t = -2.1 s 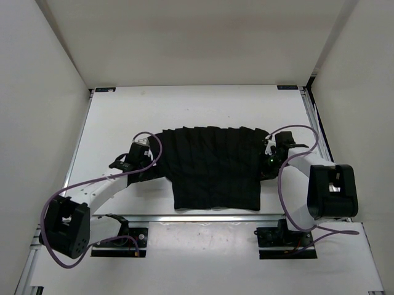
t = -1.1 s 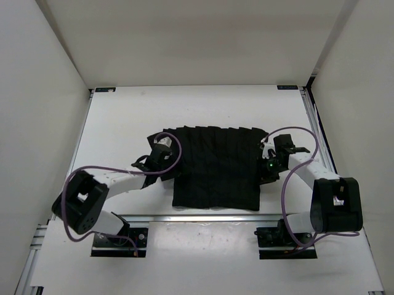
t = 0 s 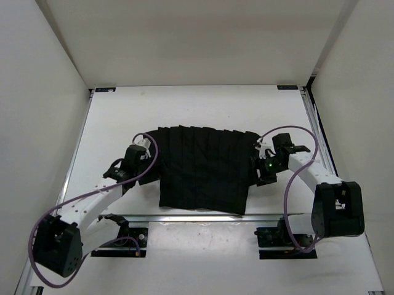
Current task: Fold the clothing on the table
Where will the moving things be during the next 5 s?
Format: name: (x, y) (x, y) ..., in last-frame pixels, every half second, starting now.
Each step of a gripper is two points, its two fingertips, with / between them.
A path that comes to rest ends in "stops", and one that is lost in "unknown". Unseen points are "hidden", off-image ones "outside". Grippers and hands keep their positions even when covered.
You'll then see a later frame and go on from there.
black pleated skirt: (203, 167) (203, 167) (202, 168) (202, 168) (207, 163) (212, 159) (213, 156) (208, 155) (205, 153) (202, 148) (200, 143)
robot's left gripper: (155, 178)/(172, 173) (152, 196)/(168, 192) (166, 200)/(167, 200) (166, 198)/(167, 198) (173, 192)/(173, 192) (179, 181)/(179, 181) (178, 179)/(178, 179) (173, 182)/(173, 182) (168, 182)/(168, 182) (165, 162)/(165, 162) (163, 137)/(170, 125)
robot's right gripper: (245, 185)/(256, 185) (239, 191)/(249, 190) (237, 193)/(242, 193) (241, 186)/(255, 187) (243, 189)/(257, 191) (244, 188)/(255, 191) (246, 192)/(247, 192) (251, 182)/(251, 182) (250, 174)/(250, 174) (249, 151)/(249, 151) (249, 105)/(260, 112)

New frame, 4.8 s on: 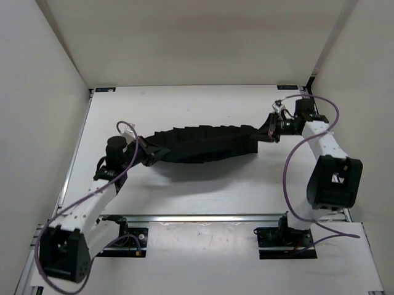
black pleated skirt: (201, 144) (199, 142) (198, 141) (198, 141) (198, 141) (198, 141) (196, 139) (194, 138) stops
robot's left gripper: (168, 150)/(169, 150) (157, 136)/(166, 123) (166, 138)/(179, 130) (174, 130)/(192, 131) (174, 122)/(192, 124) (166, 132)/(184, 134) (169, 132)/(172, 132) (166, 130)/(169, 130) (165, 142)/(167, 142) stops
robot's right gripper: (250, 137)/(250, 137) (252, 118)/(264, 124) (239, 134)/(253, 131) (242, 131)/(256, 127) (249, 130)/(263, 126) (249, 129)/(263, 126) (250, 131)/(265, 129) (236, 134)/(250, 128) (220, 119)/(232, 109) (212, 123)/(223, 112) (217, 132)/(221, 128)

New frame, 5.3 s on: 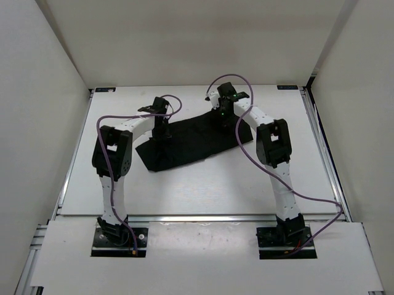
black pleated skirt: (193, 140) (196, 138) (199, 137) (200, 136) (200, 136) (200, 136) (200, 136) (200, 137) (197, 138) (197, 140) (191, 144)
robot's left gripper: (164, 142)/(165, 142) (148, 142)/(165, 138) (147, 127)/(166, 125) (175, 126)/(193, 125) (195, 126)/(211, 124) (192, 134)/(208, 132) (196, 134)/(213, 132) (194, 140)/(210, 139) (190, 143)/(206, 142) (175, 144)/(192, 139) (154, 156)/(171, 147)
robot's right gripper: (223, 127)/(223, 127) (227, 125)/(239, 119) (234, 123)/(248, 118) (245, 129)/(257, 131) (258, 130)/(266, 139) (251, 134)/(257, 146) (242, 131)/(248, 143) (241, 135)/(243, 142) (240, 135)/(240, 135) (240, 125)/(240, 125) (223, 120)/(223, 120)

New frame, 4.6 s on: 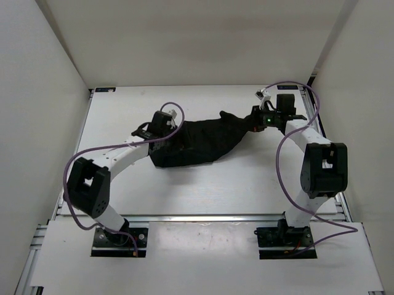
black pleated skirt: (198, 141) (189, 145) (181, 150) stops
robot's left gripper: (178, 152)/(195, 147) (143, 154)/(159, 142) (130, 172)/(144, 158) (158, 159)/(172, 150) (167, 151)/(179, 144) (169, 138)/(181, 133) (167, 129)/(180, 123) (168, 147)/(181, 143) (156, 167)/(170, 159) (151, 177)/(163, 165) (149, 168)/(159, 155)
robot's right gripper: (240, 127)/(240, 127) (211, 121)/(211, 121) (206, 150)/(212, 135) (212, 132)/(213, 130) (208, 134)/(208, 134) (191, 144)/(191, 144) (190, 155)/(190, 155) (196, 138)/(196, 139) (213, 125)/(212, 126) (217, 124)/(217, 125) (219, 125)/(219, 126)

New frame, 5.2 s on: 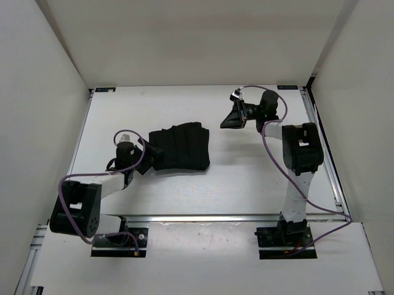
black pleated skirt: (179, 148) (182, 144) (183, 138) (183, 139) (185, 140) (189, 140) stops
robot's left gripper: (153, 162)/(162, 150) (157, 141)/(158, 141) (164, 118)/(164, 118) (153, 133)/(165, 124) (161, 112)/(168, 103) (178, 138)/(181, 128) (183, 109)/(183, 109) (195, 141)/(195, 141) (191, 124)/(195, 115) (150, 122)/(165, 117) (125, 152)/(144, 147)
robot's right gripper: (220, 125)/(220, 126) (223, 126)/(223, 126) (223, 126)/(223, 127) (226, 125)/(226, 127) (230, 126)/(230, 128) (231, 127)/(230, 129) (232, 129)/(232, 129) (233, 129)/(233, 129) (237, 125)/(237, 127) (250, 130)/(249, 132) (246, 146)/(246, 148)

